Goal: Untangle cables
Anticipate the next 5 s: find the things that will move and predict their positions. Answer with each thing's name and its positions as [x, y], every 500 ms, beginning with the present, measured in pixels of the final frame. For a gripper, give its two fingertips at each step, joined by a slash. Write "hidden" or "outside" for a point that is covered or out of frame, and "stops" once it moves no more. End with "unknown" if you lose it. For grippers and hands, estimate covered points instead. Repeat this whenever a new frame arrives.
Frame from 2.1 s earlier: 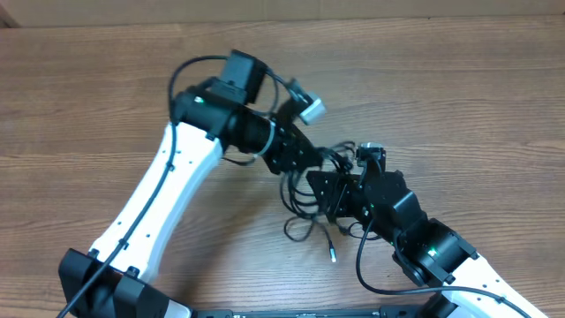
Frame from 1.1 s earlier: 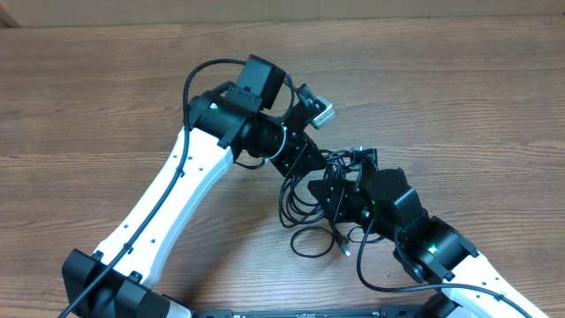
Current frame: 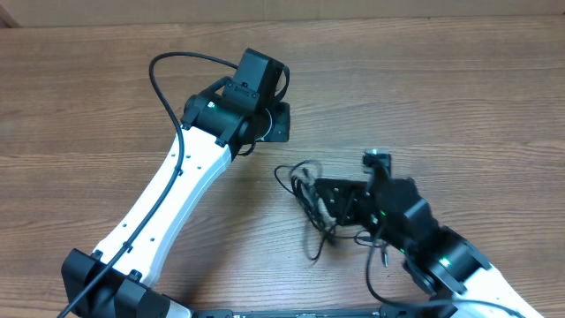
tangled black cables: [316, 206] [296, 216] [284, 223] stops
robot's left gripper: [274, 123]/[274, 123] [237, 134]/[280, 131] [255, 175]/[285, 166] [265, 203]/[288, 191] [265, 200]/[291, 185] [284, 174]/[315, 160] [298, 197]/[329, 185] [295, 204]/[319, 193] [292, 206]/[311, 197] [270, 217]/[288, 207] [271, 216]/[285, 207]
robot's right gripper: [319, 182]/[330, 183] [309, 177]/[348, 183] [366, 187]/[410, 195] [368, 191]/[412, 200] [369, 192]/[413, 200] [370, 189]/[408, 208] [363, 192]/[398, 214] [361, 194]/[396, 215] [363, 201]/[400, 222] [368, 208]/[406, 229] [370, 207]/[409, 229]

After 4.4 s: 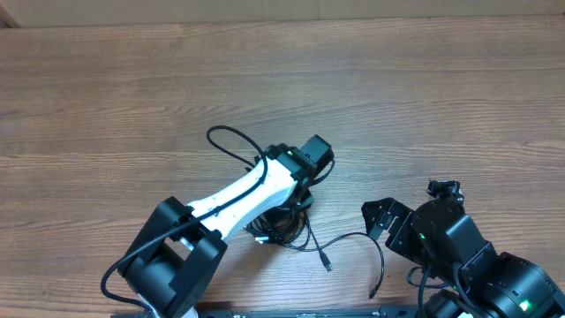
tangled black cables: [284, 223] [281, 223] [278, 223] [288, 198] [298, 174] [293, 172] [292, 171] [302, 177] [310, 185] [310, 188] [298, 197]
robot's left gripper: [273, 215]/[290, 207] [271, 217]/[287, 206] [271, 209]/[271, 209] [300, 142]/[301, 142] [288, 134]/[288, 134] [282, 125]/[282, 125] [272, 111]/[272, 111] [218, 94]/[220, 94] [244, 114]/[272, 109] [288, 141]/[313, 140] [267, 160]/[267, 160]
robot's right gripper: [368, 208]/[406, 230] [370, 206]/[408, 228] [371, 207]/[409, 229] [360, 195]/[397, 217] [332, 187]/[370, 210] [303, 175]/[341, 192] [303, 153]/[321, 160] [322, 187]/[323, 187] [320, 193]/[320, 193] [319, 190]/[319, 190] [310, 189]/[311, 189]

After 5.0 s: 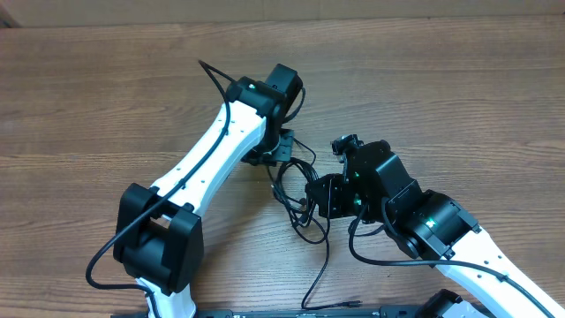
tangled black cables: [298, 197] [306, 194] [315, 191] [318, 188] [318, 187] [318, 187] [317, 188] [316, 188] [298, 181] [285, 179] [282, 173]
robot's left gripper: [267, 160]/[267, 160] [218, 122]/[218, 122] [195, 115]/[195, 115] [198, 135]/[241, 120] [226, 144]/[272, 139] [217, 165]/[263, 161] [258, 179]/[295, 177] [272, 176]/[302, 178] [271, 173]/[298, 178] [280, 173]/[283, 174] [251, 166]/[251, 166]
robot's right gripper: [310, 189]/[311, 189] [313, 190]/[313, 190] [321, 185]/[321, 185] [325, 176]/[325, 177] [325, 175]/[325, 175] [324, 175]/[325, 175] [324, 175]/[324, 175] [323, 175]/[323, 175] [299, 161]/[299, 161] [284, 164]/[284, 164] [338, 145]/[338, 145]

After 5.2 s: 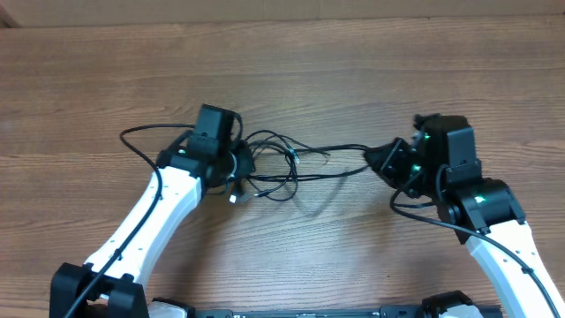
tangled black cables: [282, 168] [341, 186] [344, 187] [344, 187] [344, 187] [344, 187] [340, 187] [321, 182] [309, 183] [302, 182] [300, 179]
robot's left gripper: [240, 163]/[240, 163] [242, 158]/[250, 155] [280, 164]/[310, 171] [291, 150]/[315, 164] [301, 141]/[314, 151] [322, 149]/[333, 160] [315, 150]/[316, 150] [278, 141]/[279, 141] [272, 145]/[272, 145] [262, 139]/[262, 139] [263, 130]/[263, 130]
robot's right gripper: [375, 156]/[375, 156] [381, 152]/[411, 178] [378, 143]/[409, 170] [378, 147]/[402, 179] [380, 162]/[408, 194] [377, 161]/[407, 193] [377, 160]/[406, 192] [345, 149]/[374, 178] [325, 153]/[356, 179] [322, 149]/[354, 175] [316, 150]/[346, 175]

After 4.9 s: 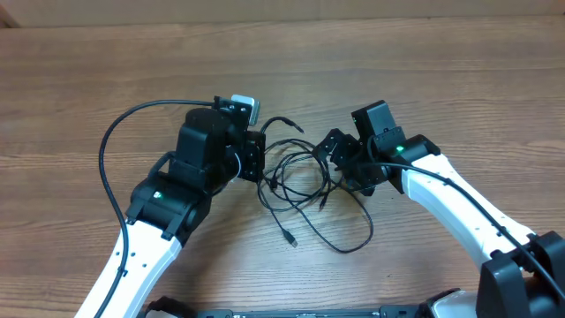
tangled black cables: [302, 181] [290, 173] [232, 157] [242, 149] [258, 133] [290, 134] [304, 151] [296, 175] [296, 175] [296, 175] [296, 166]
robot's left gripper: [263, 136]/[263, 136] [250, 120]/[250, 121] [211, 95]/[212, 95] [230, 86]/[230, 86] [194, 52]/[194, 52] [95, 60]/[95, 60] [138, 81]/[162, 67] [229, 99]/[269, 94] [308, 144]/[342, 149] [330, 138]/[339, 171] [351, 156]/[351, 156]
robot's right gripper: [317, 152]/[347, 177] [321, 152]/[354, 175] [295, 151]/[326, 163] [251, 166]/[288, 149] [350, 135]/[389, 145] [415, 135]/[446, 158] [381, 136]/[406, 148] [382, 160]/[409, 162] [384, 181]/[414, 188] stops

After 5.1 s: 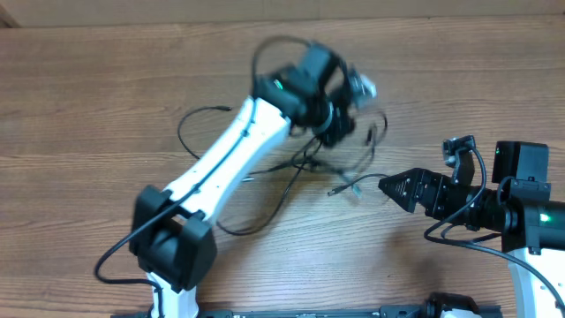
tangled black cables: [296, 163] [302, 124] [311, 134] [329, 133] [330, 138] [321, 155] [322, 161] stops
robot's left gripper: [351, 126]/[351, 126] [346, 57]/[347, 57] [344, 65]/[344, 65] [172, 31]/[173, 31] [102, 42]/[102, 42] [136, 46]/[136, 46] [219, 67]/[219, 67] [233, 74]/[233, 74] [232, 81]/[232, 81] [238, 99]/[239, 99] [264, 86]/[264, 86]
robot's right gripper: [382, 185]/[412, 194] [344, 159]/[371, 156] [323, 150]/[323, 150] [417, 159]/[417, 159] [472, 168]/[478, 174] [434, 143]/[451, 183] [374, 139]/[401, 169] [364, 128]/[392, 147] [369, 127]/[398, 139] [367, 144]/[398, 157] [335, 144]/[362, 138]

